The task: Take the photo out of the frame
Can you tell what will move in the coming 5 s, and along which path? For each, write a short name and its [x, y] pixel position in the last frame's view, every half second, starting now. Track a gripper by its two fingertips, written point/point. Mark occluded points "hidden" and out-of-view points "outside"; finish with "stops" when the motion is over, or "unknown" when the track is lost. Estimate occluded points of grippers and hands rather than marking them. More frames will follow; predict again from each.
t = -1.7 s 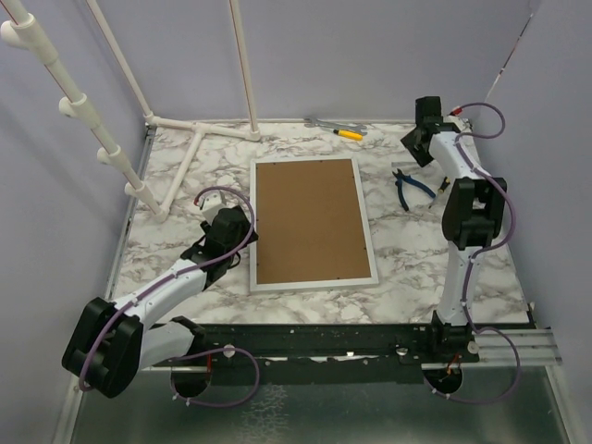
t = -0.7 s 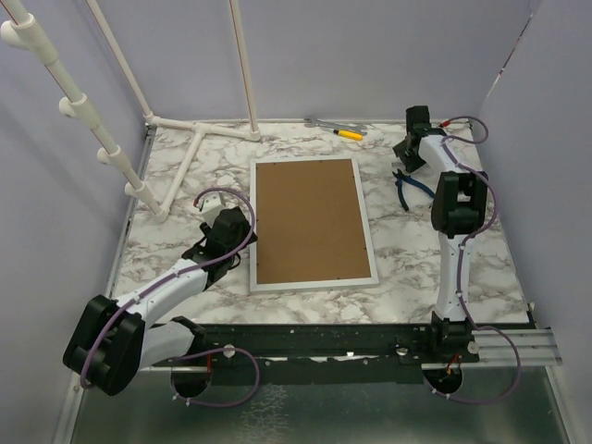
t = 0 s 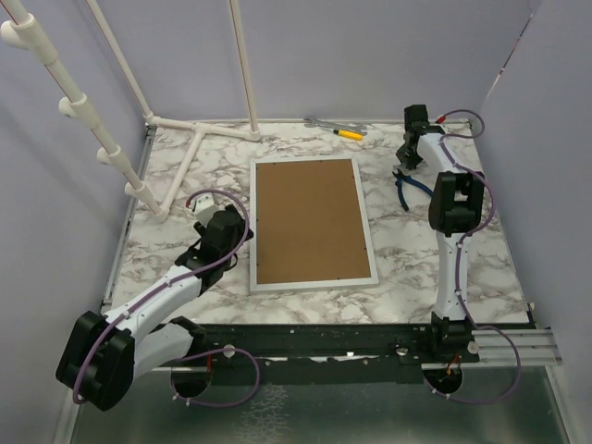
thin clear-handled screwdriver: [408, 165] [405, 159] [401, 153] [352, 188] [328, 207] [319, 216] [314, 222] [310, 218] [303, 201] [295, 185] [295, 185]
blue-handled pliers: [411, 189] [417, 199] [423, 210] hidden [423, 210] stops
robot's left gripper: [227, 231]/[245, 222] [227, 231]/[244, 222] [235, 231]/[253, 223] [266, 217]/[286, 211] [297, 217]/[310, 213] [306, 212]/[313, 210] [308, 210]/[312, 209] [308, 208]/[308, 208] [295, 182]/[295, 182] [287, 173]/[287, 173] [287, 174]/[287, 174]
robot's right gripper: [405, 164]/[409, 168] [415, 178]/[416, 178] [399, 158]/[399, 158] [347, 193]/[347, 193] [329, 215]/[329, 215] [322, 223]/[322, 222] [318, 230]/[318, 230] [314, 234]/[321, 222] [317, 213]/[321, 205] [315, 186]/[317, 184] [305, 187]/[307, 187]

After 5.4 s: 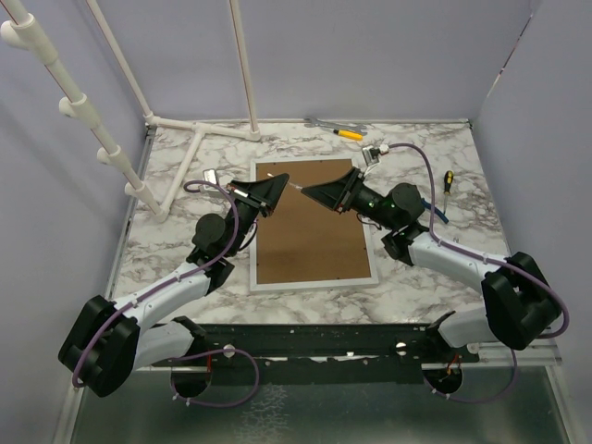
thin clear-handled screwdriver: [295, 185] [296, 186] [297, 187] [299, 191] [303, 209] [296, 234] [290, 255] [287, 264] [283, 265] stops
robot's left gripper: [287, 174]/[287, 174] [288, 175]/[288, 175] [289, 175]/[289, 175] [289, 180]/[289, 171] [257, 195]/[271, 183] [252, 227]/[267, 219] [245, 239]/[263, 230] [243, 244]/[256, 238] [245, 249]/[256, 244] [248, 253]/[256, 249] [249, 253]/[254, 250]
robot's right gripper: [303, 188]/[304, 188] [302, 190]/[303, 190] [304, 191]/[305, 191] [306, 194]/[306, 194] [313, 212]/[314, 211] [303, 236]/[304, 236] [297, 255]/[298, 256] [294, 262]/[294, 262] [290, 264]/[291, 264] stops

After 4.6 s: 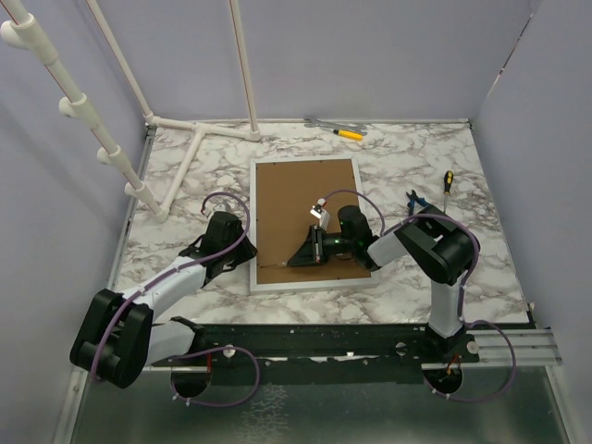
white picture frame with brown backing: [310, 223] [310, 223] [310, 223] [310, 223] [310, 223] [311, 223] [314, 223] [320, 222] [326, 221] [330, 220] [331, 220]
thin clear-handled screwdriver: [281, 265] [280, 264] [279, 263] [278, 263] [278, 263] [279, 262] [282, 261] [284, 258] [285, 256] stops
robot's left gripper: [248, 253]/[255, 250] [250, 252]/[254, 250] [250, 252]/[254, 251] [251, 252]/[254, 251] [251, 252]/[253, 251] [252, 252]/[253, 251] [256, 253]/[257, 252] [260, 252]/[261, 251] [270, 255]/[271, 254] [275, 256]/[275, 255] [276, 255]/[277, 254]

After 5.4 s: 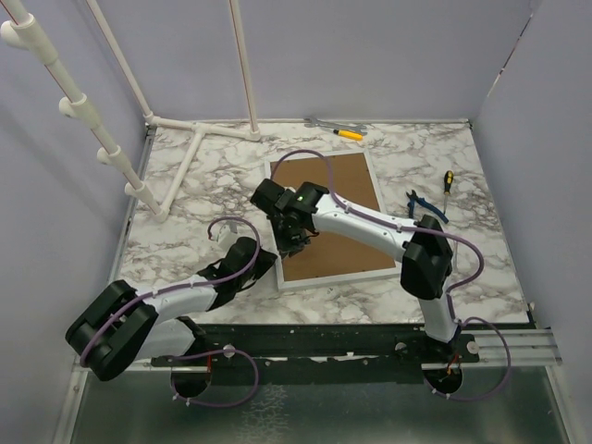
white picture frame with brown backing: [331, 220] [330, 220] [329, 220] [329, 220] [330, 220] [336, 222] [341, 228] stops
thin clear-handled screwdriver: [286, 254] [299, 241] [310, 227] [314, 219] [315, 219] [317, 223] [319, 224] [316, 221] [314, 222] [311, 223] [308, 224]
robot's left gripper: [275, 257]/[276, 256] [261, 250]/[262, 248] [260, 238]/[276, 232] [264, 232]/[279, 229] [270, 228]/[277, 227] [279, 228]/[283, 228] [284, 233]/[288, 234] [275, 234]/[289, 234] [276, 229]/[282, 227] stops
robot's right gripper: [285, 256]/[287, 255] [302, 235]/[304, 235] [316, 222]/[317, 223] [318, 218]/[319, 218] [319, 219]/[320, 220] [320, 223]/[321, 223] [324, 227]/[325, 228] [321, 221]/[322, 221] [318, 222]/[319, 223] stops

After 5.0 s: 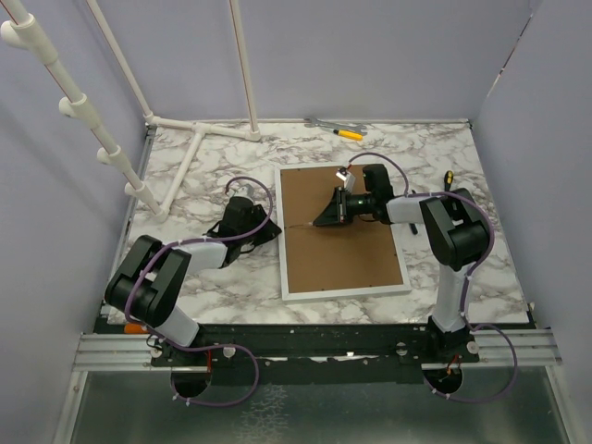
thin clear-handled screwdriver: [308, 224] [307, 225] [306, 225] [306, 225] [304, 224] [303, 222] [298, 219] [292, 216] [290, 215] [290, 215] [301, 219]
robot's right gripper: [314, 225]/[315, 225] [313, 226]/[313, 226] [312, 225]/[313, 226] [311, 225]/[312, 225] [310, 225]/[311, 225] [307, 221]/[308, 222] [298, 218]/[300, 218] [291, 219]/[293, 218] [287, 220]/[289, 220] [287, 220]/[289, 220] [309, 214]/[311, 214]

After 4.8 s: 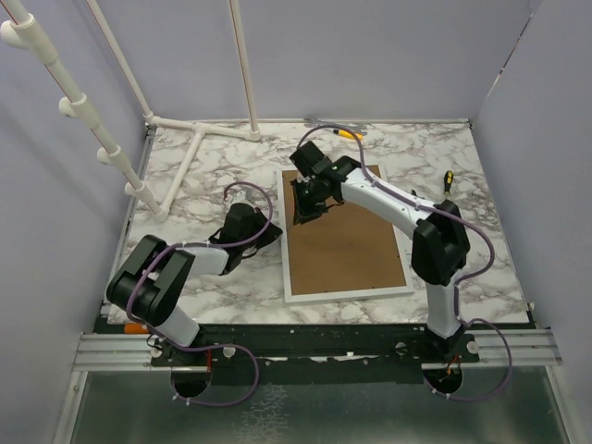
thin clear-handled screwdriver: [295, 222] [310, 215] [323, 207] [330, 197] [334, 186] [333, 175] [324, 173] [319, 176] stops
robot's left gripper: [282, 231]/[282, 231] [276, 235]/[285, 232] [275, 209]/[290, 205] [271, 201]/[284, 198] [279, 201]/[286, 199] [282, 199]/[286, 199] [290, 200]/[296, 200] [288, 199]/[300, 196] [284, 174]/[289, 172] stops
robot's right gripper: [297, 222]/[299, 222] [321, 215]/[323, 216] [324, 203]/[326, 204] [335, 202]/[336, 202] [337, 181]/[338, 181] [337, 176]/[338, 176] [328, 174]/[329, 175] [324, 177]/[325, 177] stops

